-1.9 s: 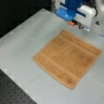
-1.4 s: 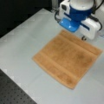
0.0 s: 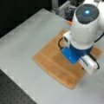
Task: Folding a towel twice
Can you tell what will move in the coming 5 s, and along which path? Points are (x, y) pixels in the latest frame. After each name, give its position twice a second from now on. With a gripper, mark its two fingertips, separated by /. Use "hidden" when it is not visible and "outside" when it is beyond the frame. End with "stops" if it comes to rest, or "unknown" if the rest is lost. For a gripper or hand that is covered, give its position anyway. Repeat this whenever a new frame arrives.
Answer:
brown towel: (68, 58) (68, 58) (68, 58) (68, 58) (68, 58) (68, 58) (68, 58) (68, 58) (68, 58) (68, 56) (69, 53)
gripper: (74, 57)/(84, 69) (69, 70)/(79, 83) (67, 75)/(76, 89) (69, 78)/(77, 92) (66, 78)/(74, 91) (66, 78)/(73, 91) (67, 78)/(74, 92) (69, 83)/(71, 87) (69, 83)/(70, 83) (73, 72)/(73, 72) (75, 64)/(76, 64)

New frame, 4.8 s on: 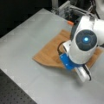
brown towel: (69, 54) (69, 52) (71, 50) (73, 49) (74, 48) (76, 49) stops
gripper: (74, 67)/(74, 67) (77, 59)/(78, 60) (81, 51)/(81, 52) (86, 43)/(86, 43) (88, 42)/(88, 42) (94, 49)/(94, 50) (97, 54)/(98, 54) (94, 49)/(94, 49) (91, 44)/(96, 50) (91, 42)/(99, 52) (93, 43)/(101, 53)

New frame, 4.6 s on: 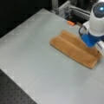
gripper: (91, 42)/(99, 52) (94, 43)/(102, 53) (94, 46)/(102, 57) (92, 52)/(102, 63) (92, 55)/(102, 67) (92, 56)/(102, 67) (91, 57)/(101, 69) (90, 59)/(99, 70) (89, 61)/(98, 73) (88, 61)/(97, 73) (88, 60)/(96, 72)

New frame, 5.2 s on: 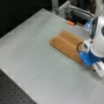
brown towel: (76, 49) (76, 49) (76, 49) (76, 49) (76, 49) (76, 49) (75, 47) (73, 46) (71, 43) (69, 41) (67, 39)
gripper: (87, 60)/(95, 72) (86, 61)/(94, 72) (88, 62)/(93, 71) (90, 66)/(91, 67) (91, 66)/(91, 66) (89, 63)/(90, 64) (80, 54)/(81, 54) (75, 49)/(75, 50) (67, 44)/(68, 44) (61, 39)/(61, 39) (55, 36)/(55, 36)

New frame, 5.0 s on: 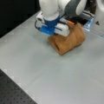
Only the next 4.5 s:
brown towel: (67, 39) (65, 38) (64, 38) (64, 38) (64, 38) (65, 39) (66, 40) stops
gripper: (55, 36)/(55, 36) (50, 37)/(51, 37) (47, 38)/(47, 38) (48, 39)/(48, 39) (49, 39)/(50, 39) (48, 39)/(51, 40) (44, 38)/(54, 40) (43, 36)/(54, 38) (42, 31)/(54, 33) (43, 26)/(54, 28)

